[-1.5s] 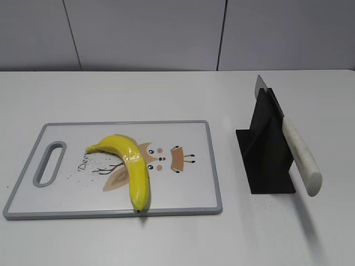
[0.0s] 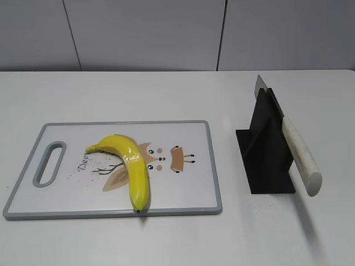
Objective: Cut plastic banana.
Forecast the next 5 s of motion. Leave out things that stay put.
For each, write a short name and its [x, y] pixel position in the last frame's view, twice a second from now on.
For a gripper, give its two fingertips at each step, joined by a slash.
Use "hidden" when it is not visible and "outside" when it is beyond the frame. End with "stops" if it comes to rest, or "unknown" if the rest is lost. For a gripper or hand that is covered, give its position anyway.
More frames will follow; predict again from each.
white-handled knife: [287, 132] [287, 132] [287, 132] [287, 132] [288, 132] [288, 132] [275, 96] [261, 59] [234, 50] [188, 84] [149, 109]
robot's left gripper: outside outside outside outside outside outside outside outside outside outside [24, 71]/[27, 112]
robot's right gripper: outside outside outside [302, 140]/[343, 140] [279, 169]/[316, 169] [286, 174]/[299, 175] [301, 145]/[314, 146] [315, 87]/[329, 87] [249, 59]/[254, 53] [211, 98]/[213, 90] [197, 111]/[195, 103]

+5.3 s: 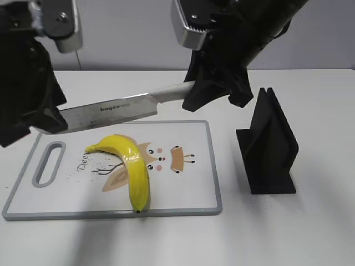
white-handled knife: [139, 107] [141, 111] [147, 121] [159, 143] [159, 135] [155, 104] [161, 106] [172, 103] [184, 98] [205, 95] [267, 77]
robot's left gripper: [64, 102]/[60, 134] [78, 130]/[78, 132] [88, 133]/[88, 133] [110, 167]/[110, 167] [108, 159]/[108, 159] [92, 126]/[92, 126] [96, 109]/[96, 140] [82, 90]/[87, 125] outside/[2, 111] outside outside
robot's right gripper: [187, 108]/[185, 99] [188, 118]/[185, 109] [188, 117]/[186, 108] [197, 154]/[195, 146] [198, 146]/[195, 138] [197, 109]/[194, 100] [198, 108]/[195, 99] [197, 108]/[196, 99] [201, 105]/[206, 99] [213, 112]/[222, 110] [256, 91]/[269, 91]

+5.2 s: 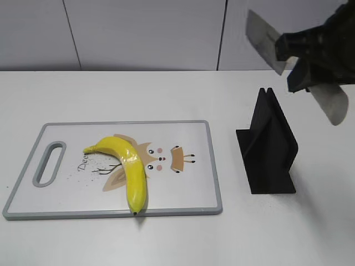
white-handled knife: [296, 68] [308, 94] [302, 110] [297, 119] [294, 127] [291, 135] [290, 138] stops
robot's right gripper: [291, 86]/[305, 86] [306, 117]/[321, 118] [302, 123]/[316, 124] [291, 151]/[304, 151] [275, 155]/[315, 157] [286, 127]/[333, 126] outside outside outside stops

